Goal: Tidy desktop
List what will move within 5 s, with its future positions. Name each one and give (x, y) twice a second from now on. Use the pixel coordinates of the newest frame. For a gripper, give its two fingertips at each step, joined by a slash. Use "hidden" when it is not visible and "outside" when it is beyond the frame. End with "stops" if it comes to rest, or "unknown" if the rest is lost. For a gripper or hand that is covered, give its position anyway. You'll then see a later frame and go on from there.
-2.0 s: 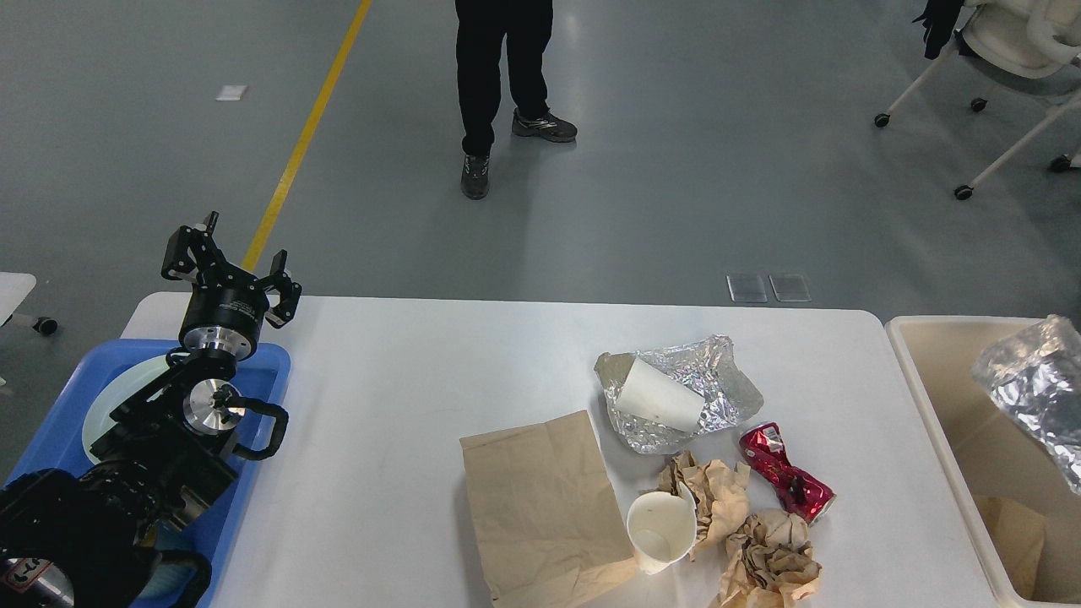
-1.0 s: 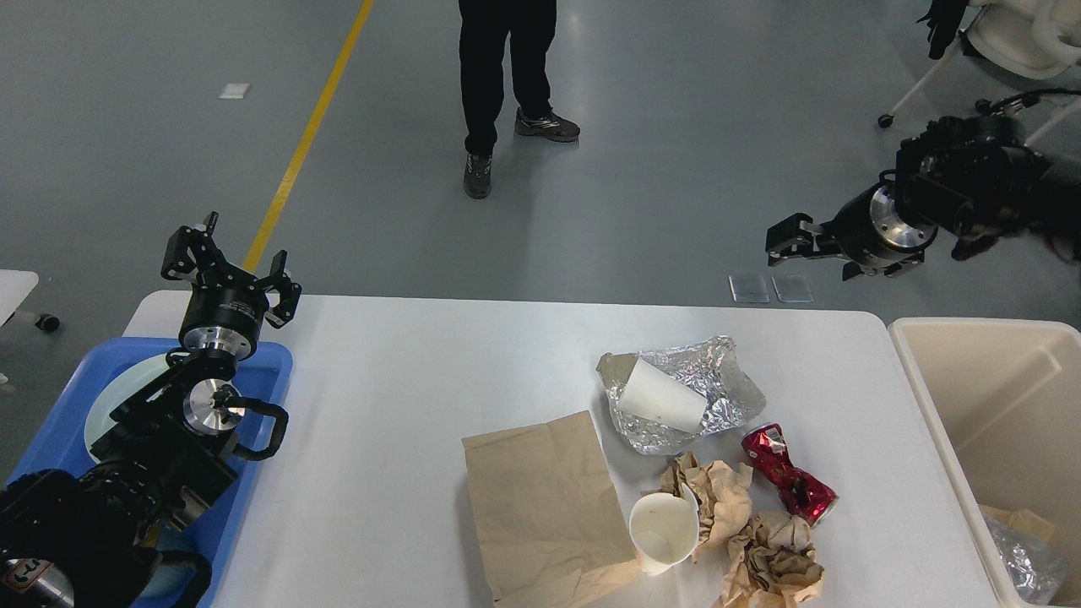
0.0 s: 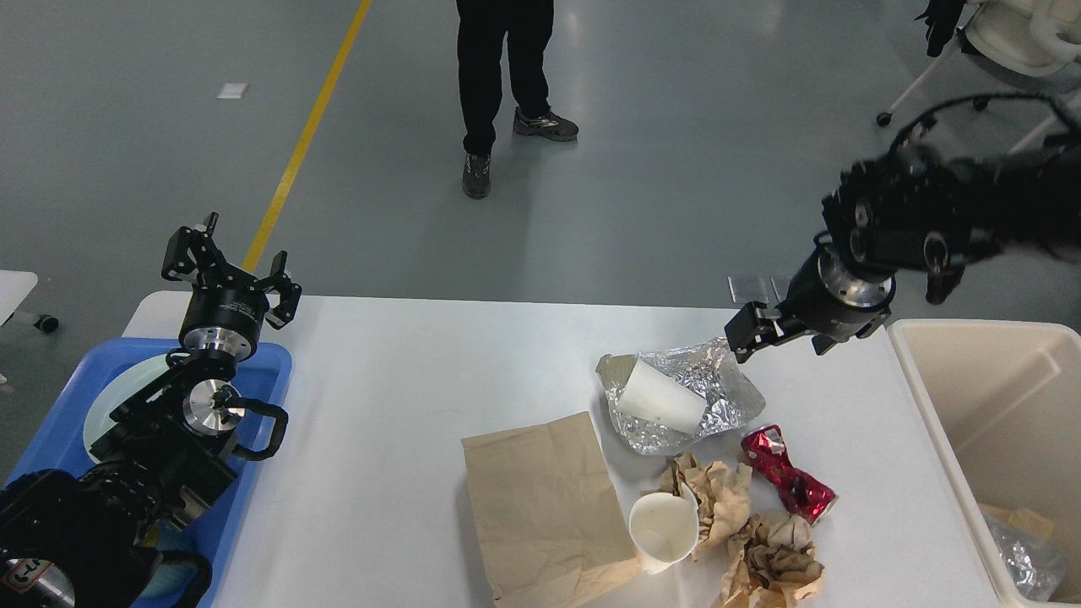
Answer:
crushed red can: (787, 473) (787, 473) (787, 473) (789, 474) (810, 473) (845, 340) (861, 176) (916, 161) (1056, 319) (1005, 448) hidden
robot's right gripper: (730, 338)/(801, 332) (750, 442)/(812, 426) (755, 463)/(812, 449) (773, 463)/(787, 460) (802, 463)/(802, 463) (834, 362)/(834, 362) (843, 139)/(843, 139) (929, 126)/(929, 126) outside outside (1046, 335)/outside

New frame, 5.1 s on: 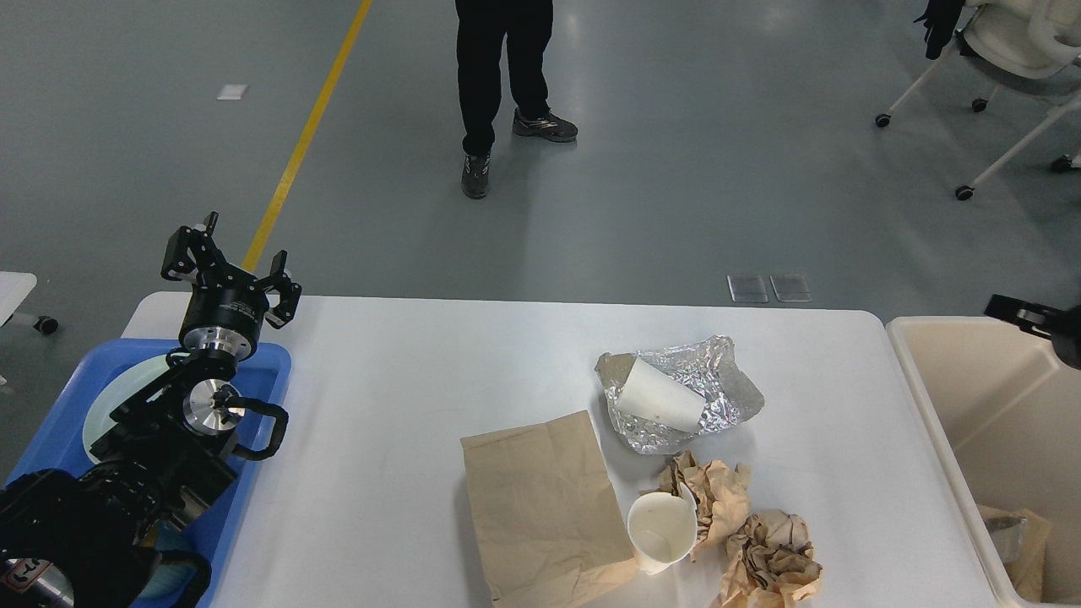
aluminum foil tray: (679, 393) (679, 393) (679, 393) (679, 393) (679, 393) (681, 394) (693, 381) (724, 287) (789, 88) (920, 191) (1045, 307)
white paper cup: (662, 397) (662, 397) (662, 397) (662, 397) (662, 397) (665, 397) (677, 383) (704, 288) (773, 85) (908, 197) (1037, 320)
robot's right gripper: (1015, 307)/outside (750, 239)/(808, 261) (666, 156)/(738, 175) (689, 250)/(757, 265) (725, 373)/(781, 397) (744, 404)/(771, 416) (770, 417)/(770, 417) (774, 335)/(774, 335) (848, 150)/(848, 150) (982, 159)/(982, 159) outside

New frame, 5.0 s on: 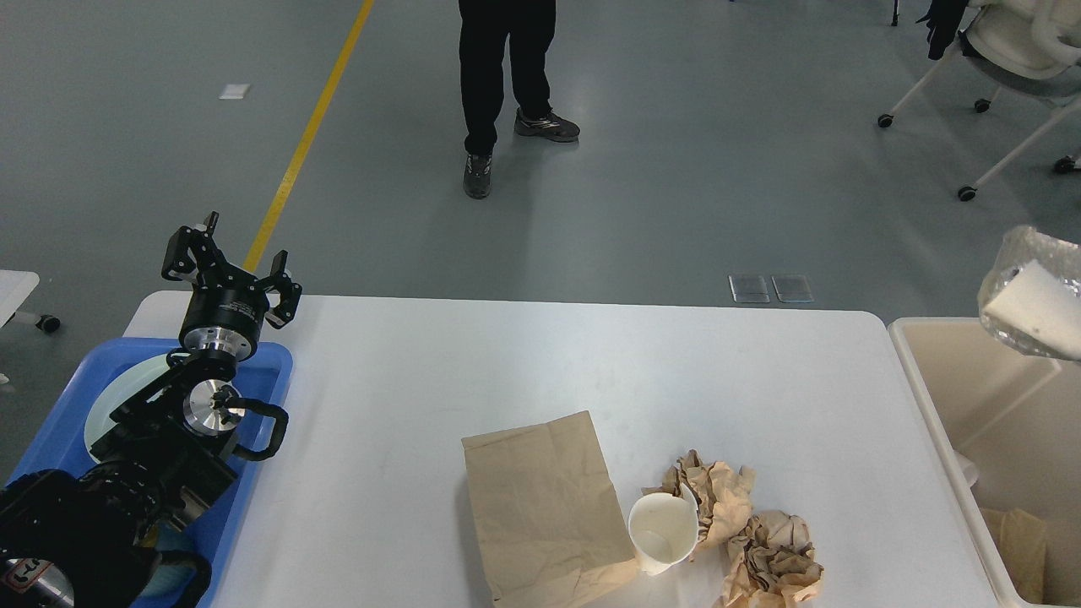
aluminum foil tray: (1046, 297) (1024, 469) (985, 496) stops
white paper cup: (1037, 311) (1030, 478) hidden hidden hidden hidden hidden hidden hidden hidden hidden
flat brown paper bag: (546, 513) (546, 513) (546, 513) (546, 513) (546, 513) (546, 513) (546, 513) (546, 513) (542, 506) (539, 479) (546, 441)
robot's right gripper: outside outside (938, 296)/(1008, 321) (744, 292)/(810, 280) (658, 363)/(729, 340) (589, 380)/(666, 358) (580, 424)/(647, 412) (581, 468)/(645, 461) (571, 478)/(634, 474) (591, 457)/(591, 457) (576, 434)/(576, 434)

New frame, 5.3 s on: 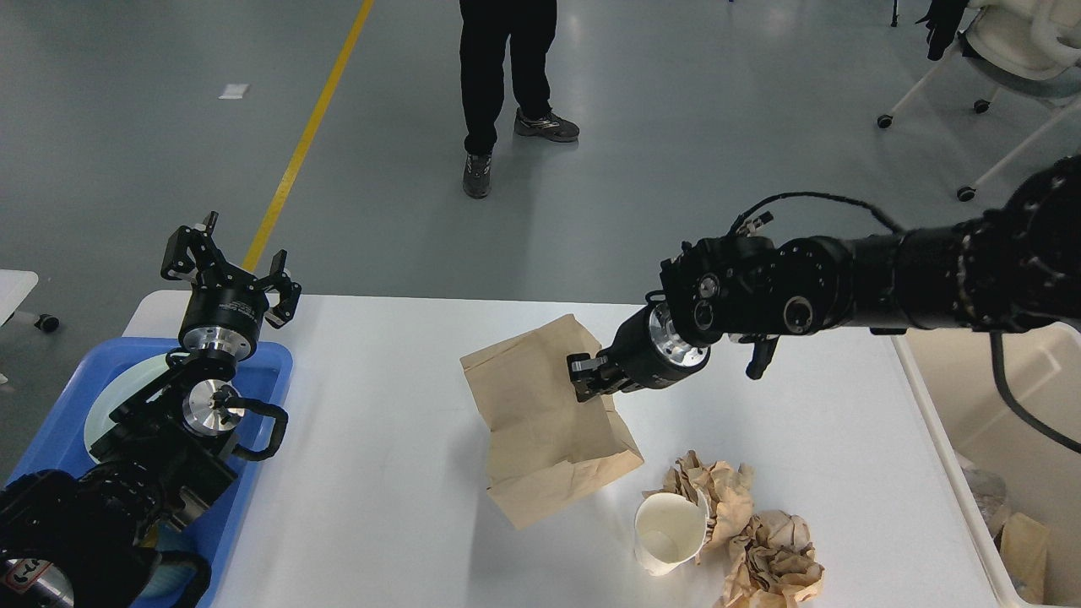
flat brown paper bag: (549, 421) (626, 230) (848, 178) (1022, 302) (1004, 440) (982, 481) stops
white paper cup: (669, 534) (669, 534) (669, 534) (669, 534) (669, 534) (669, 534) (669, 534) (669, 534) (669, 534) (669, 534) (617, 551)
robot's right gripper: (573, 382)/(573, 382) (653, 174)/(653, 174) (861, 128)/(861, 128) outside outside (941, 273)/(1014, 296) (740, 260)/(809, 282) (734, 263)/(816, 278) (723, 440)/(801, 456) (702, 502)/(775, 516) (693, 516)/(765, 530)

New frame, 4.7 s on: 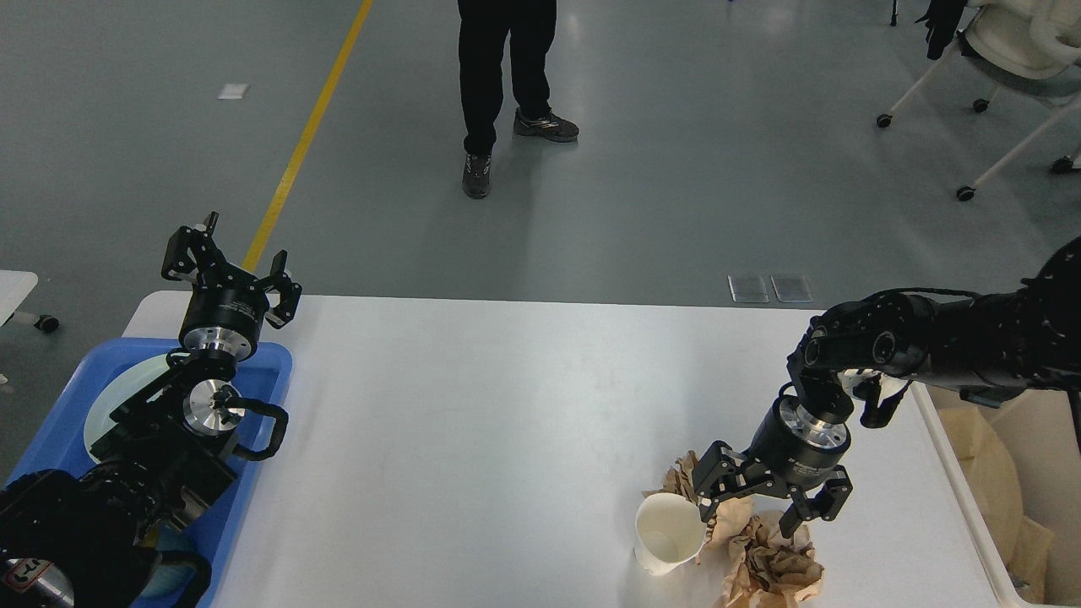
white paper cup: (669, 534) (590, 560) (630, 597) hidden hidden (619, 589) (605, 578) stops
crumpled brown paper: (706, 500) (700, 505) (699, 505) (696, 505) (700, 464) (739, 282) (862, 153) (1069, 303) (1070, 432) (1045, 544) (1040, 562)
robot's right gripper: (697, 515)/(769, 530) (692, 514)/(764, 528) (693, 490)/(762, 504) (710, 484)/(710, 484) (715, 435)/(715, 435) (762, 230)/(762, 230) (871, 106)/(871, 106) outside outside (1053, 340)/outside (828, 189)/(900, 212)

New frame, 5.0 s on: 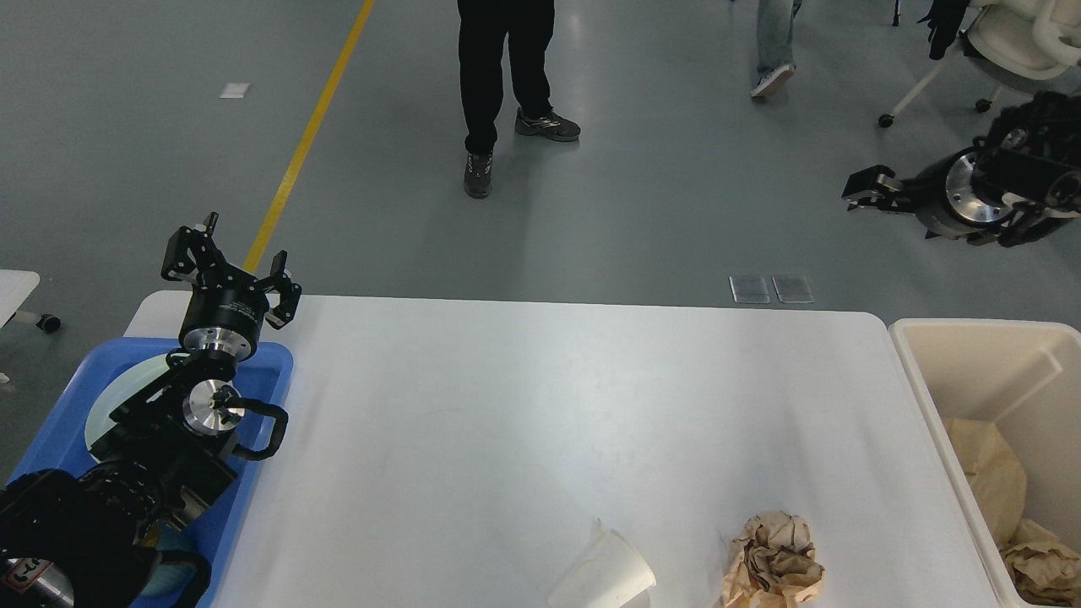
crumpled brown paper: (770, 564) (770, 564) (770, 564) (770, 564) (770, 564) (770, 564) (770, 563) (776, 512) (813, 346) (893, 213) (1008, 302)
robot's right gripper: (843, 192)/(914, 217) (754, 172)/(842, 183) (775, 359)/(853, 375) (784, 494)/(857, 515) (764, 494)/(835, 518) (755, 513)/(825, 539) (778, 541)/(778, 541) (778, 515)/(778, 515) (836, 323)/(836, 323) (890, 149)/(890, 149) outside

